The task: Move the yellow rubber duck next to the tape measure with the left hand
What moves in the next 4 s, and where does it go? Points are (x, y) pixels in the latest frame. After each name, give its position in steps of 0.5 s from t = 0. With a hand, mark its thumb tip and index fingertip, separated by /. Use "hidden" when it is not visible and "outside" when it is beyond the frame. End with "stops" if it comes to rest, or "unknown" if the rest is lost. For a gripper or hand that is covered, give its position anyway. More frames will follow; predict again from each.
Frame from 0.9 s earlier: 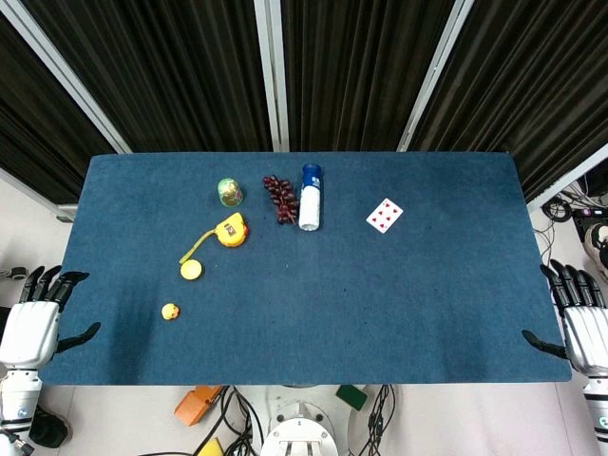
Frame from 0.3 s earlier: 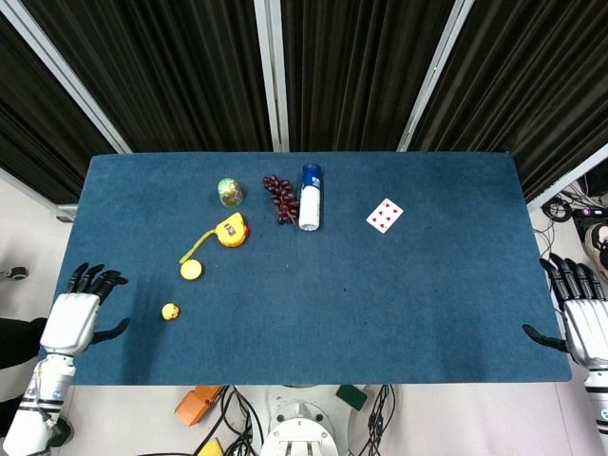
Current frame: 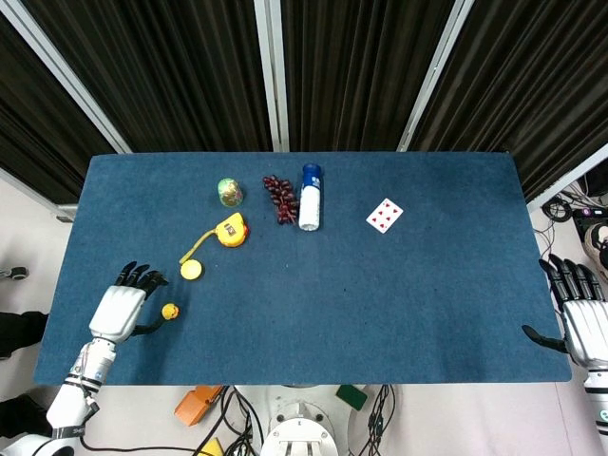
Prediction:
yellow rubber duck: (170, 312) (170, 312) (168, 311) (169, 302) (190, 274) (193, 269) stops
left hand: (164, 317)/(168, 283) (171, 323)/(177, 293) (170, 319)/(173, 299) (170, 311)/(173, 292) (191, 285)/(195, 264) (193, 279)/(197, 260) (182, 279)/(186, 258) (150, 274)/(152, 246) (131, 271)/(131, 239)
right hand: (523, 326)/(540, 260) (526, 329)/(543, 262) (526, 329)/(543, 263) (527, 330)/(545, 263) (530, 330)/(549, 265) (532, 331)/(551, 265) (533, 332)/(553, 265) (536, 332)/(558, 266) (539, 333)/(561, 266)

